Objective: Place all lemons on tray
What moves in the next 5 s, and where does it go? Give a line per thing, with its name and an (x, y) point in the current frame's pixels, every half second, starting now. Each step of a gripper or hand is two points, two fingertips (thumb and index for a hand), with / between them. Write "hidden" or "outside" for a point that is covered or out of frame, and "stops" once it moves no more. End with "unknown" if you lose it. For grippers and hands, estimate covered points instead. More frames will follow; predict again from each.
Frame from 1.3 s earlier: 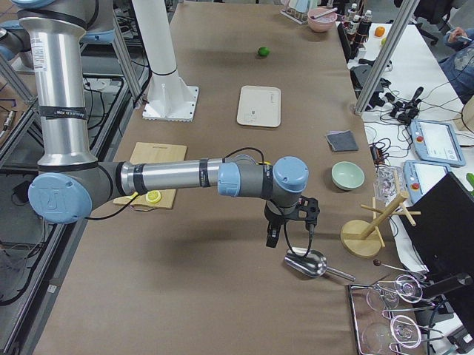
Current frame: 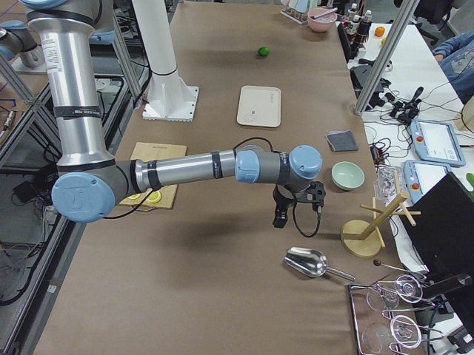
yellow lemon: hidden hidden (263, 169) (263, 169) (263, 169) (263, 169) (263, 169) (264, 166) (265, 156) (267, 138) (269, 120)
bystander's hand: (441, 58)/(437, 61) (443, 60)/(440, 64) (444, 61)/(443, 67) stops
robot's left gripper: outside outside outside outside/(265, 2) (275, 18)/(274, 23) (272, 38)/(272, 43) (268, 44)/(267, 50) (266, 48)/(265, 54) (265, 49)/(264, 55) (263, 51)/(263, 54) (266, 49)/(266, 52)
robot's right gripper: (277, 199)/(276, 223) (283, 177)/(282, 199) (282, 157)/(281, 175) (276, 154)/(276, 171) (271, 156)/(272, 173) (266, 158)/(267, 175) (262, 161)/(264, 178) (261, 165)/(262, 176) (268, 150)/(269, 162) (271, 127)/(272, 139) (269, 115)/(271, 126)

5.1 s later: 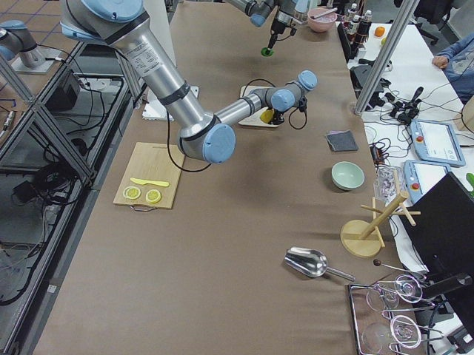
green lime: (267, 52) (267, 63) hidden hidden hidden (259, 93) stops
bystander's hand: (445, 62)/(444, 68) (445, 62)/(444, 68) (445, 62)/(444, 68) (445, 62)/(444, 68) (445, 62)/(444, 68) (448, 61)/(447, 67) (462, 54)/(462, 60) outside outside outside outside
robot's left gripper: (267, 52)/(267, 53) (267, 70)/(265, 71) (262, 84)/(259, 85) (262, 91)/(260, 93) (264, 89)/(260, 92) (280, 69)/(279, 73) (289, 42)/(290, 49) (281, 12)/(281, 23) outside/(273, 6) outside outside
robot's right gripper: (268, 114)/(270, 125) (260, 109)/(262, 120) (258, 109)/(260, 120) (266, 106)/(268, 121) (283, 112)/(284, 129) (277, 136)/(276, 155) (266, 156)/(266, 177) (274, 183)/(274, 204) (278, 197)/(275, 220) (275, 205)/(272, 228) (275, 207)/(272, 230)

